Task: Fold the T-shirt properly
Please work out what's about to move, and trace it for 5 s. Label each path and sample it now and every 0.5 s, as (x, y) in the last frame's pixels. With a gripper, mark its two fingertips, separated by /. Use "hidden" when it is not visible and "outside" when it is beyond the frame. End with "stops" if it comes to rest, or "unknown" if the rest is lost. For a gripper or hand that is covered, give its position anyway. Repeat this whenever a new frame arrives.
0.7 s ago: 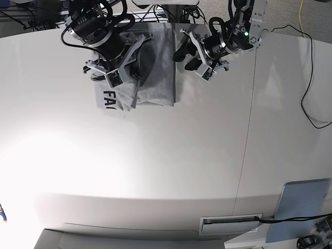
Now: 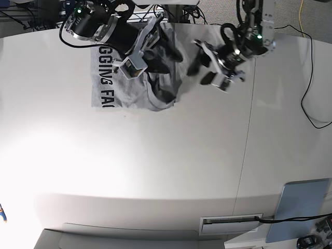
gray printed T-shirt: (136, 68) (136, 68) (136, 68) (136, 68) (136, 68) (143, 66) (153, 61) (164, 57) (170, 67) (175, 76) (181, 78)
left gripper: (182, 60) (158, 67) (134, 74) (113, 83) (101, 96) (105, 100) (118, 97) (132, 93) (130, 94) (129, 93) (133, 88)
right gripper: (188, 74)/(201, 83) (185, 70)/(194, 77) (181, 66)/(186, 70) (180, 62)/(182, 64) (189, 60)/(191, 63) (193, 59)/(195, 62) (194, 59)/(196, 62) (195, 59)/(197, 62) (202, 74)/(203, 77) (209, 88)/(211, 91) (221, 81)/(222, 83)

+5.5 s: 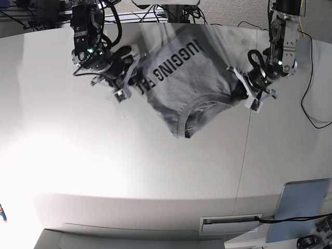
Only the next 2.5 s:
gray printed T-shirt: (188, 81) (204, 80) stops
left gripper: (139, 80) (159, 66) (123, 75) (73, 45) hidden hidden
right gripper: (231, 96)/(233, 99) (231, 115)/(233, 117) (240, 108)/(242, 110) (264, 60)/(266, 63) outside outside

